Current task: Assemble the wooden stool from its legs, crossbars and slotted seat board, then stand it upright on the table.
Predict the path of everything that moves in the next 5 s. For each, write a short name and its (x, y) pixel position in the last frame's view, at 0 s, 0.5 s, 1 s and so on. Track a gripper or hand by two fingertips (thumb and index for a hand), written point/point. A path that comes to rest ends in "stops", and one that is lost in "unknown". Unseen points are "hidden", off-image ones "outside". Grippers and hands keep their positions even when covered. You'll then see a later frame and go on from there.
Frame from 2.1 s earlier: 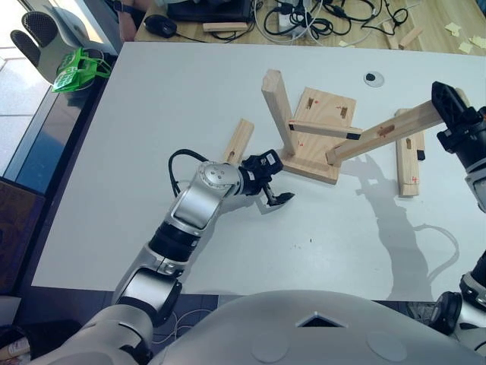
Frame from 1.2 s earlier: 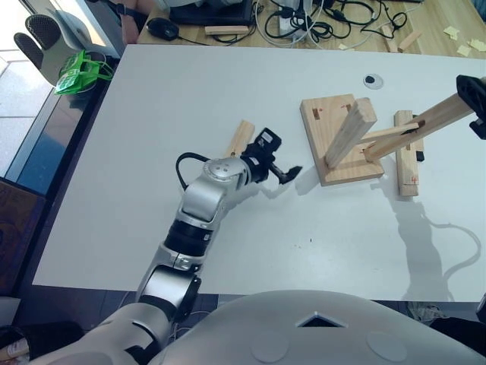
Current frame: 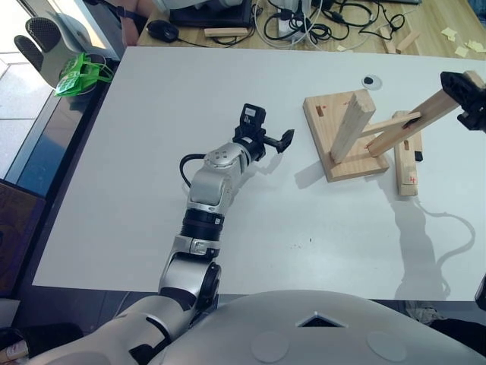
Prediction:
slotted wooden seat board: (345, 136) (346, 136) (341, 131) (340, 132) (339, 127) (344, 130) (342, 126) stops
wooden stool leg: (352, 126) (361, 126) (358, 125) (358, 125) (356, 123) (379, 128) (379, 124) hidden hidden (378, 122) (378, 122)
wooden stool leg: (424, 116) (428, 117) (422, 104) (420, 106) (419, 98) (426, 95) hidden hidden (424, 87) stops
black-tipped wooden crossbar: (387, 125) (393, 127) (386, 122) (384, 122) (384, 117) hidden hidden hidden hidden (397, 109) (397, 109)
left gripper: (248, 119)/(294, 129) (248, 119)/(293, 129) (247, 119)/(292, 129) (247, 120)/(292, 130) (244, 113)/(290, 122) (244, 113)/(289, 124) (240, 110)/(286, 119) (240, 105)/(286, 112) (242, 102)/(289, 108) (245, 100)/(292, 106) (249, 101)/(295, 107)
right gripper: (442, 72)/(457, 75) (418, 110)/(462, 94) (407, 100)/(453, 88) (406, 105)/(450, 89) (433, 17)/(467, 15) (398, 68)/(417, 65) (348, 17)/(366, 16) (277, 0)/(294, 0) (229, 0)/(244, 0) (232, 0)/(247, 0) (207, 0)/(222, 0)

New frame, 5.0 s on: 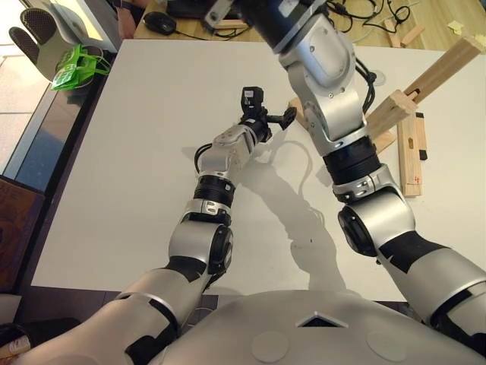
slotted wooden seat board: (342, 125) (342, 135) (346, 147) (349, 159) (350, 169) stops
wooden stool leg: (378, 122) (403, 133) (408, 120) (412, 106) (413, 92) (411, 89) stops
wooden stool leg: (424, 87) (422, 82) (395, 82) (367, 82) (338, 83) (330, 84) stops
black-tipped wooden crossbar: (397, 109) hidden hidden hidden (376, 97) (368, 97) stops
wooden stool leg marked 4: (409, 153) (409, 153) (417, 152) (424, 151) (431, 150) (431, 150) (429, 150) (416, 144) (405, 141) stops
black-tipped wooden crossbar: (419, 138) (419, 138) hidden hidden hidden (433, 132) stops
left gripper: (249, 101)/(295, 107) (248, 100)/(295, 106) (246, 101)/(293, 107) (245, 102)/(292, 108) (245, 103)/(291, 108) (241, 101)/(287, 106) (236, 103)/(283, 106) (235, 103)/(282, 105) (237, 104)/(284, 107) (230, 102)/(278, 103) (218, 97)/(267, 94)
right gripper: (207, 0)/(222, 0) (352, 0)/(362, 0) (352, 11)/(361, 10) (353, 22)/(360, 20) (346, 33)/(350, 29) outside (470, 192)/(484, 192) (449, 184)/(484, 182) (423, 155)/(465, 155) (418, 142)/(448, 143) (423, 145)/(437, 145)

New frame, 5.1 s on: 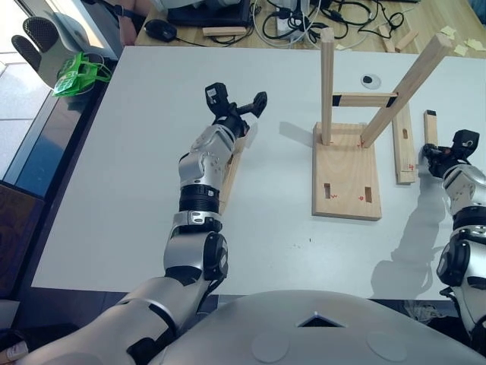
wooden stool leg marked 3: (229, 165) (229, 165) (229, 165) (229, 165) (229, 165) (229, 165) (229, 165) (229, 165) (229, 165) (228, 166) (238, 153)
black-tipped wooden crossbar: (431, 133) hidden hidden hidden (314, 2) (276, 11) (221, 90) (216, 125) (219, 126) (219, 128) (232, 118)
left gripper: (216, 97)/(265, 92) (243, 36)/(296, 35) (264, 0)/(315, 0) (271, 0)/(307, 0) (278, 0)/(299, 0) (255, 0)/(269, 0) (218, 81)/(229, 79) (215, 119)/(225, 117) (219, 120)/(228, 118) (219, 123)/(229, 121) (231, 111)/(240, 110)
right gripper: (424, 145)/(434, 145) (382, 54)/(393, 54) (348, 2)/(361, 0) (333, 10)/(350, 0) (317, 17)/(340, 0) (325, 79)/(347, 47) (339, 139)/(371, 99) (336, 150)/(373, 112) (333, 143)/(371, 106) (331, 133)/(370, 97) (331, 127)/(368, 89)

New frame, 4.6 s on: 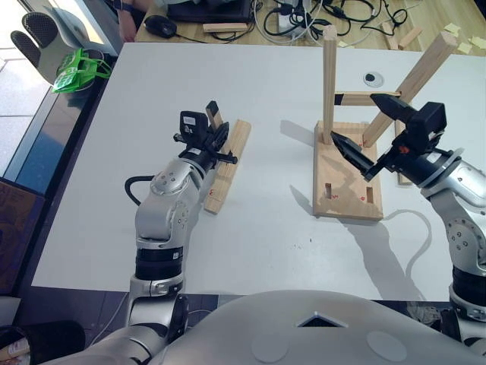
wooden stool leg marked 3: (228, 166) (241, 149) (253, 133) (256, 129) (256, 129) (256, 129) (260, 128) (266, 129) (268, 129) (265, 127) (253, 125)
black-tipped wooden crossbar: (219, 129) (235, 115) (251, 102) (255, 100) (256, 101) (256, 100) (271, 104) (295, 118) (299, 125) (296, 126) (281, 134)
left gripper: (219, 123)/(229, 122) (234, 108)/(243, 107) (248, 93)/(257, 93) (249, 73)/(268, 74) (246, 50)/(278, 54) (222, 24)/(263, 26) (217, 38)/(259, 42) (254, 86)/(287, 94) (258, 81)/(284, 86) (262, 104)/(276, 107) (254, 109)/(266, 113)
right gripper: (330, 132)/(370, 95) (331, 126)/(368, 88) (332, 120)/(366, 81) (331, 119)/(365, 79) (331, 119)/(365, 79) (327, 120)/(365, 78) (327, 119)/(367, 78) (327, 119)/(368, 81) (325, 119)/(367, 81) (318, 125)/(359, 87) (311, 133)/(349, 93)
human hand: (134, 36)/(127, 44) (135, 38)/(128, 45) (136, 39)/(129, 46) (137, 40)/(130, 47) (138, 41)/(130, 48) (135, 39)/(128, 46) (131, 35)/(123, 43) (127, 35)/(120, 43) (123, 35)/(118, 43) (124, 36)/(119, 45) (131, 36)/(124, 43)

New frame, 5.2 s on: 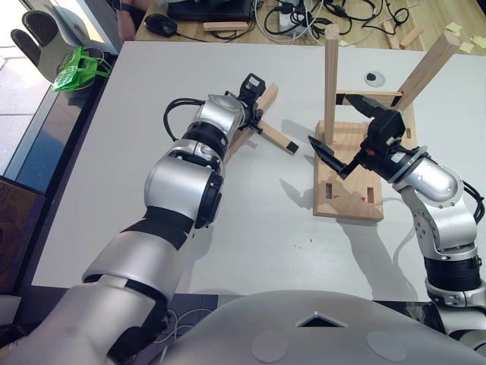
slotted wooden seat board: (348, 170) (348, 170) (348, 170) (347, 169) (344, 168) (328, 144) (326, 142) stops
wooden stool leg: (410, 89) (410, 89) (410, 89) (409, 89) (402, 90) (390, 69) stops
wooden stool leg: (330, 84) (330, 84) (330, 84) (329, 85) (325, 86) (316, 56) (318, 53) (321, 50) stops
black-tipped wooden crossbar: (368, 98) (368, 98) (368, 98) (367, 98) (363, 98) (352, 73) (353, 71) stops
wooden stool leg marked 3: (248, 125) (235, 112) (219, 59) (220, 53) (220, 50) (226, 44) (244, 72) (261, 99) (268, 98) (273, 90) (276, 87)
black-tipped wooden crossbar: (275, 138) (264, 123) (252, 64) (266, 54) (269, 52) (274, 44) (290, 74) (307, 104) (313, 103) (318, 94) (321, 92)
left gripper: (251, 111)/(261, 115) (236, 97)/(247, 100) (210, 46)/(221, 47) (211, 49)/(222, 46) (211, 44)/(222, 41) (213, 35)/(226, 32) (233, 65)/(245, 62) (253, 94)/(265, 91) (261, 93)/(272, 90) (265, 83)/(277, 80) (269, 79)/(280, 77)
right gripper: (308, 136)/(345, 95) (317, 125)/(357, 86) (324, 106)/(368, 65) (336, 126)/(372, 83) (376, 211)/(392, 176) (352, 184)/(357, 167) (361, 161)/(365, 149) (370, 137)/(373, 132) (370, 139)/(372, 135) (366, 147)/(368, 143) (365, 151)/(366, 147)
human hand: (134, 36)/(126, 43) (135, 35)/(127, 42) (129, 35)/(121, 43) (124, 37)/(118, 46) (128, 45)/(121, 53) (131, 40)/(124, 46) stops

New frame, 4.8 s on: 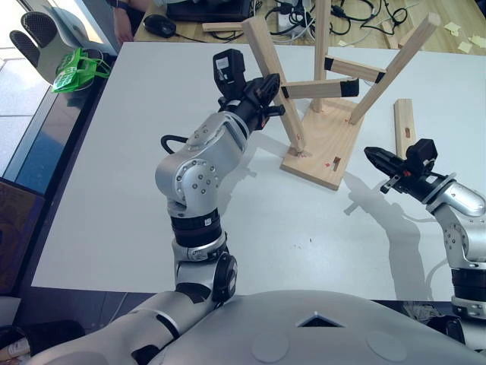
wooden stool leg: (393, 70) (393, 70) (393, 70) (393, 71) (393, 71) (396, 74) (401, 78) (406, 83) (407, 80) stops
wooden stool leg: (321, 49) (321, 49) (321, 49) (321, 49) (321, 49) (325, 51) (331, 52) (337, 54) (337, 52) stops
black-tipped wooden crossbar: (355, 69) (355, 69) (355, 69) (355, 70) (355, 70) (358, 72) (363, 75) (368, 78) (368, 75) stops
wooden stool leg marked 3: (276, 85) (277, 90) (280, 89) (277, 82) (281, 84) (286, 89) (290, 93) (293, 98) (293, 101) stops
black-tipped wooden crossbar: (320, 89) (321, 97) (323, 98) (320, 90) (324, 96) (328, 106) (330, 116) (331, 126) (332, 129) stops
left gripper: (268, 77)/(279, 75) (271, 82)/(282, 80) (274, 81)/(285, 79) (270, 74)/(282, 72) (274, 77)/(287, 75) (278, 84)/(292, 83) (281, 91)/(295, 92) (283, 99)/(299, 102) (283, 103)/(299, 106) (277, 84)/(301, 93) outside
right gripper: (364, 151)/(366, 148) (365, 151)/(367, 147) (363, 154)/(365, 150) (363, 158)/(364, 154) (363, 159)/(366, 156) (365, 159)/(367, 155) (368, 158)/(369, 154) (370, 156)/(372, 152) (369, 159)/(371, 156) (366, 164)/(368, 161) (365, 166)/(368, 162)
human hand: (131, 37)/(123, 45) (131, 37)/(123, 45) (131, 37)/(123, 45) (131, 37)/(123, 45) (131, 37)/(123, 45) (132, 38)/(124, 46) (133, 39)/(125, 47) (134, 41)/(126, 49) (126, 38)/(119, 46) (116, 32)/(109, 42) (146, 11)/(142, 21)

